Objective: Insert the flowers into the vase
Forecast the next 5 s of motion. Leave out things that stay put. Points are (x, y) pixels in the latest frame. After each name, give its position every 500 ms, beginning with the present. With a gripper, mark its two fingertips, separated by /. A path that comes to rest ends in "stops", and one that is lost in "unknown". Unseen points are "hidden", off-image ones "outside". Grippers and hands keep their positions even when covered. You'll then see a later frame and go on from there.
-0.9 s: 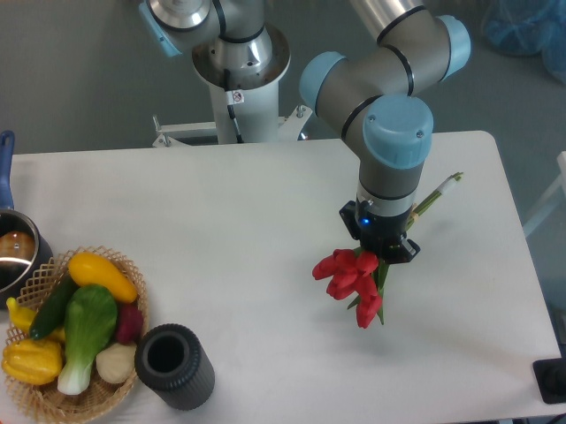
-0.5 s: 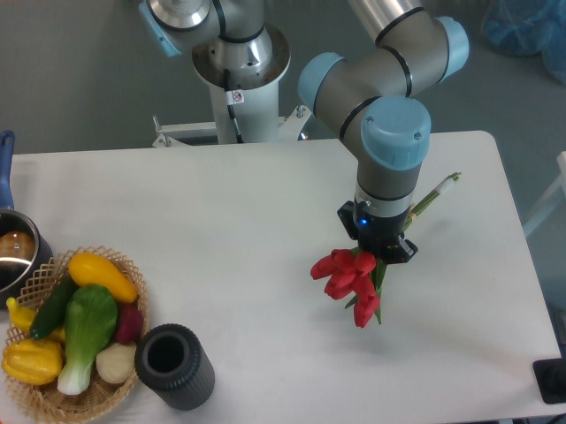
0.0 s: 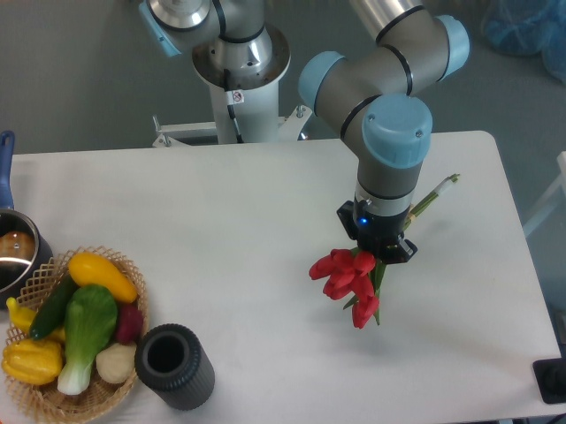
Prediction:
red tulip bouquet: (368, 258) (342, 277) (303, 289) (278, 287) (268, 278) (253, 251) (234, 212) (212, 195) (185, 200) (155, 217) (128, 234)
gripper: (372, 261)/(367, 257) (352, 272)/(349, 269) (321, 282)/(317, 280) (294, 280)/(290, 277) (294, 277)/(290, 274) (276, 248)/(271, 245) (253, 216)/(248, 212) (226, 191)/(221, 186) (200, 218)/(197, 213) (160, 231)/(156, 225) (144, 249)/(141, 242)

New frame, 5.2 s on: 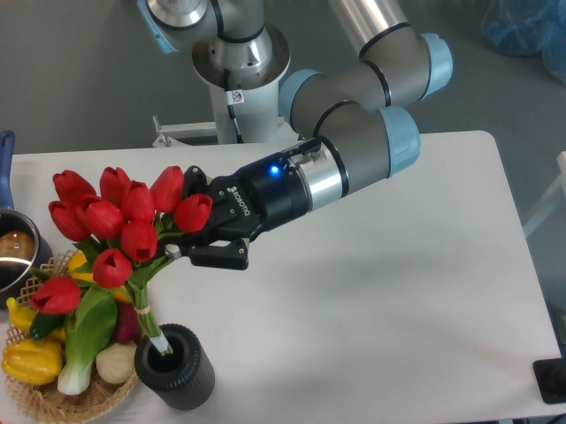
red tulip bouquet: (123, 242) (121, 258) (123, 278) (127, 303) (130, 327) (133, 337) (133, 344) (131, 353) (130, 362) stops
dark gray ribbed vase: (175, 367) (175, 367) (173, 368) (169, 371) (165, 374) stops
gripper: (138, 255)/(135, 249) (137, 270)/(133, 263) (132, 287)/(128, 279) (138, 309)/(134, 298) (146, 335)/(141, 325) (150, 342)/(146, 331) (156, 354)/(145, 328) (160, 364)/(142, 319) (186, 362)/(161, 307) (228, 341)/(196, 289) (292, 318)/(252, 276)

